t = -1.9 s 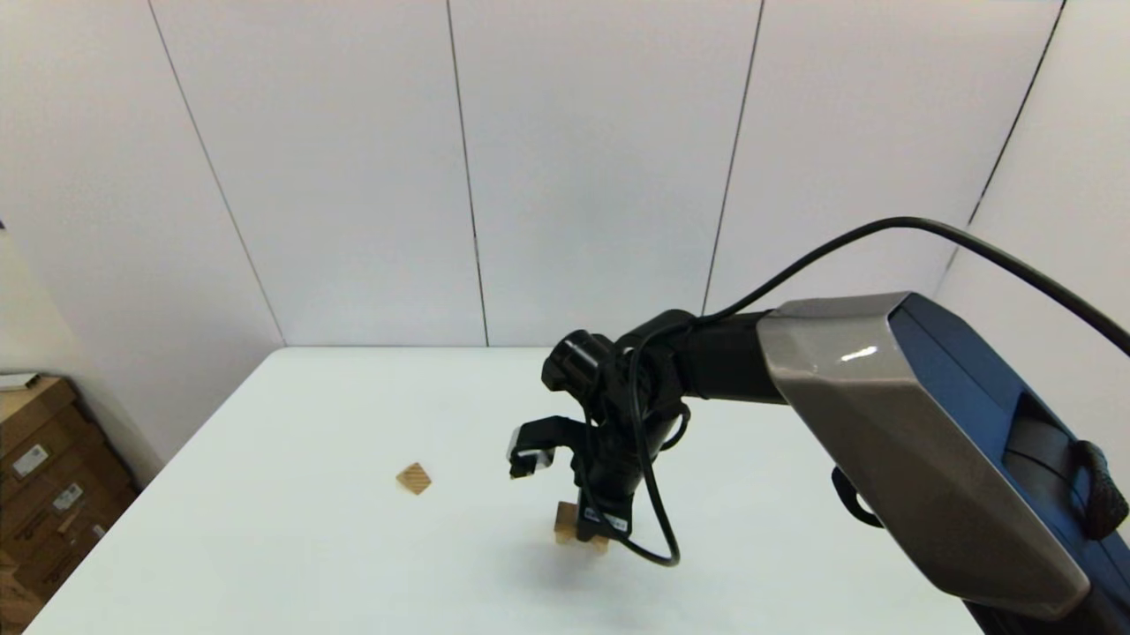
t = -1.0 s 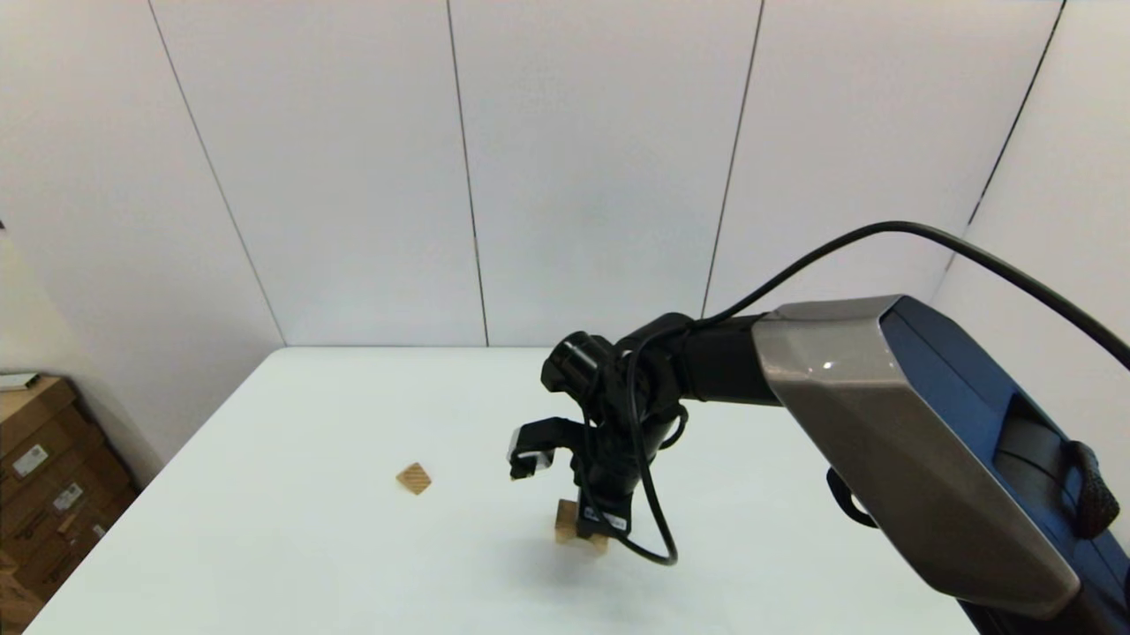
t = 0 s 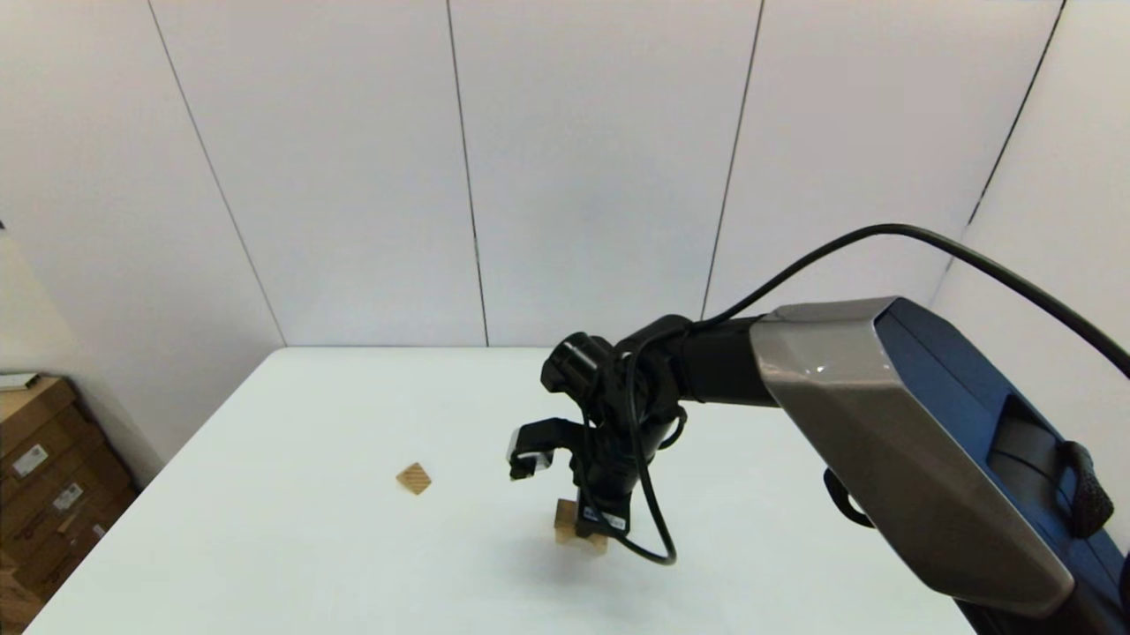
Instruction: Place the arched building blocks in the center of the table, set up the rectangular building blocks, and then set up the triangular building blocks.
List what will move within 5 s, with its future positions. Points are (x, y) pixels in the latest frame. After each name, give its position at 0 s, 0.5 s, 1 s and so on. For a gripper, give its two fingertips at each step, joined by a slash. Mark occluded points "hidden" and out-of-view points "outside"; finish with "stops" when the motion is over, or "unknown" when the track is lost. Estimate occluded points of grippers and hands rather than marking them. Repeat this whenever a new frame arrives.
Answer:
robot's right gripper: (583, 525)/(585, 508) (583, 525)/(585, 508) (584, 525)/(585, 508) (582, 543)/(587, 492) (577, 518)/(587, 449) (661, 509)/(680, 416) (920, 604)/(950, 482) outside outside outside outside

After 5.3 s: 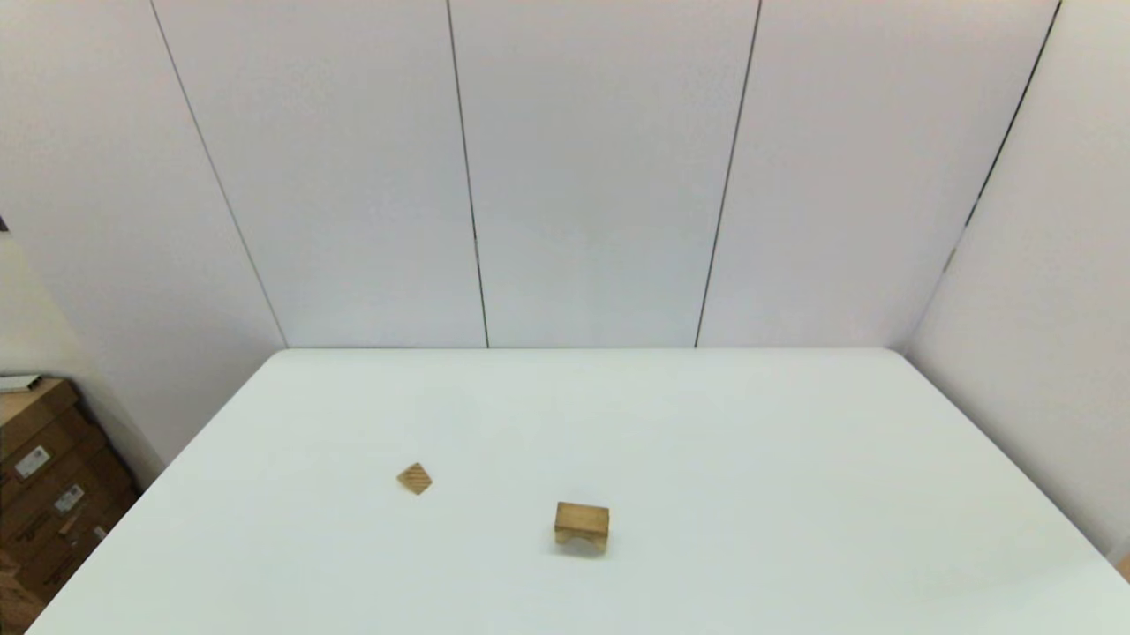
robot's left gripper: outside outside outside outside outside outside outside outside outside (60, 479)/(173, 513) (220, 418)/(303, 432)

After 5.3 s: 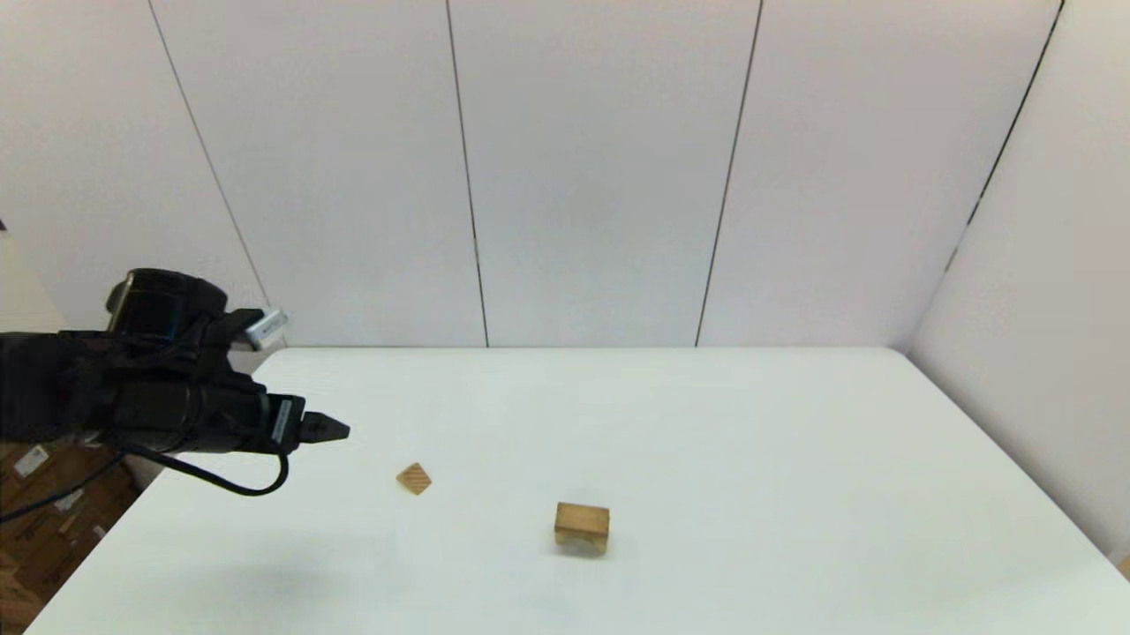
robot's left gripper: (265, 424)/(340, 430) (312, 445)/(386, 436) (346, 456)/(420, 438) (343, 465)/(419, 440) (358, 470)/(427, 427) (371, 481)/(434, 434) (370, 492)/(433, 446) (373, 495)/(434, 449) (371, 499)/(432, 454) (385, 491)/(418, 467) (397, 481)/(409, 472)

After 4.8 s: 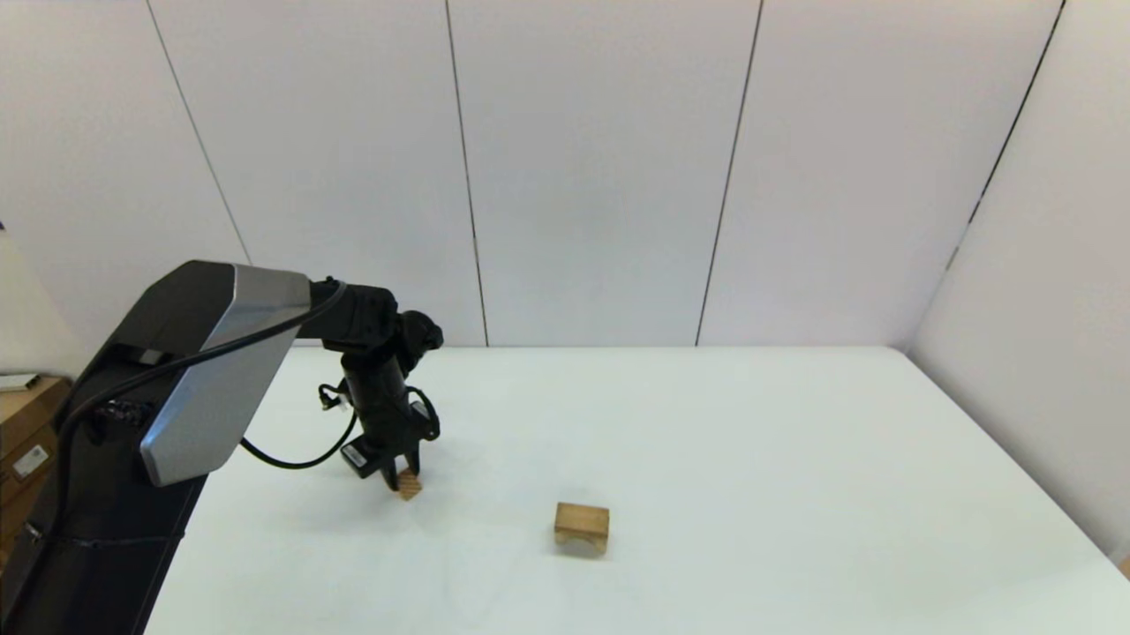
triangular wooden block: (408, 483) (405, 468) (386, 454) (393, 451) (435, 455) (489, 462) (524, 476) (554, 492) (574, 504) (580, 510) (584, 512)
robot's left gripper: (397, 483)/(409, 474) (393, 473)/(405, 464) (370, 452)/(385, 447) (382, 439)/(398, 441) (410, 442)/(418, 454) (482, 449)/(486, 464) (545, 464)/(544, 481) (566, 482)/(563, 499) (568, 493)/(564, 509) (579, 497)/(577, 513) (581, 503)/(579, 520)

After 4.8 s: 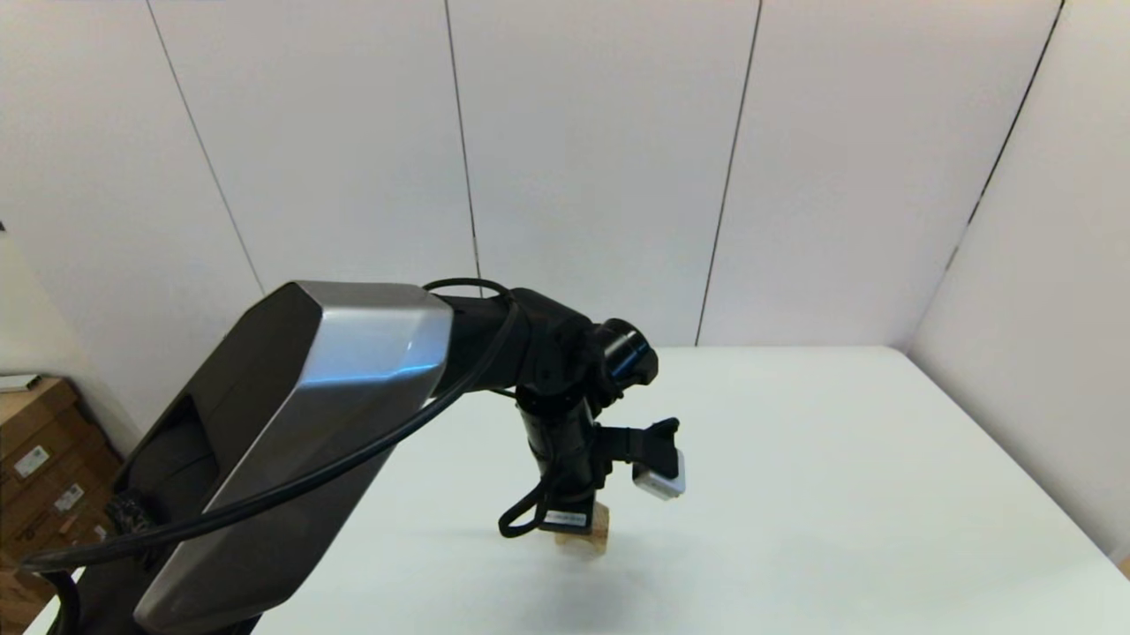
robot's left gripper: (581, 501)/(579, 517) (579, 503)/(577, 519) (573, 497)/(571, 513) (574, 496)/(573, 512) (576, 496)/(574, 512) (575, 497)/(573, 513) (576, 498)/(574, 514) (577, 500)/(575, 516) (581, 481)/(576, 529) (543, 388)/(553, 452) (368, 274)/(410, 340)

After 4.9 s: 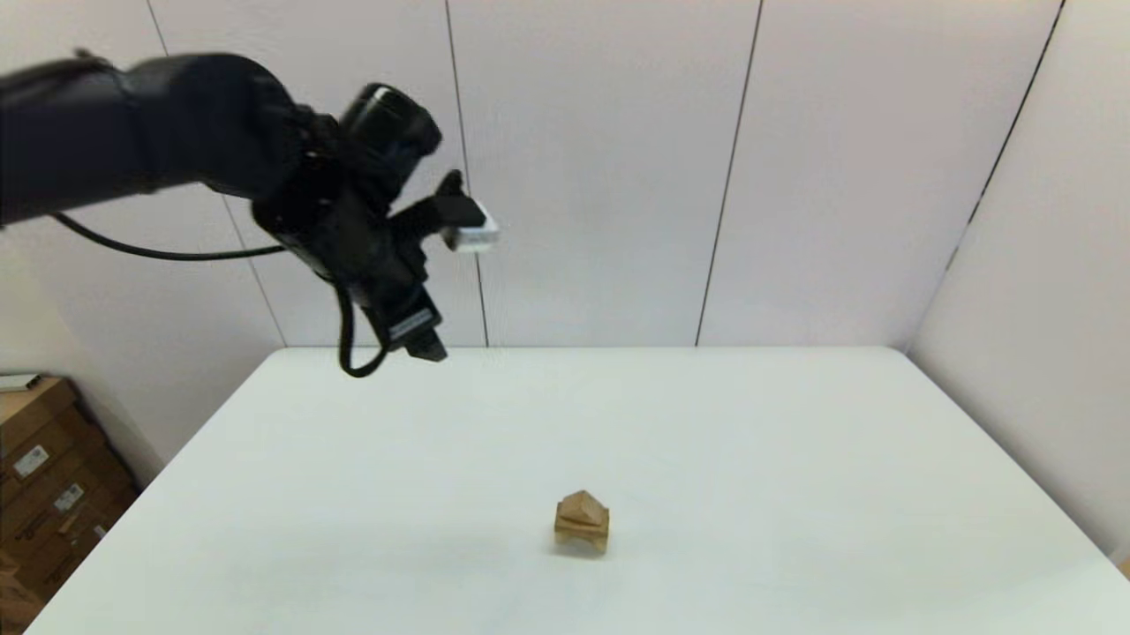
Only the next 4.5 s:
robot's left gripper: (395, 283)/(433, 348) (207, 200)/(294, 268) outside/(39, 285) outside outside outside outside outside outside outside

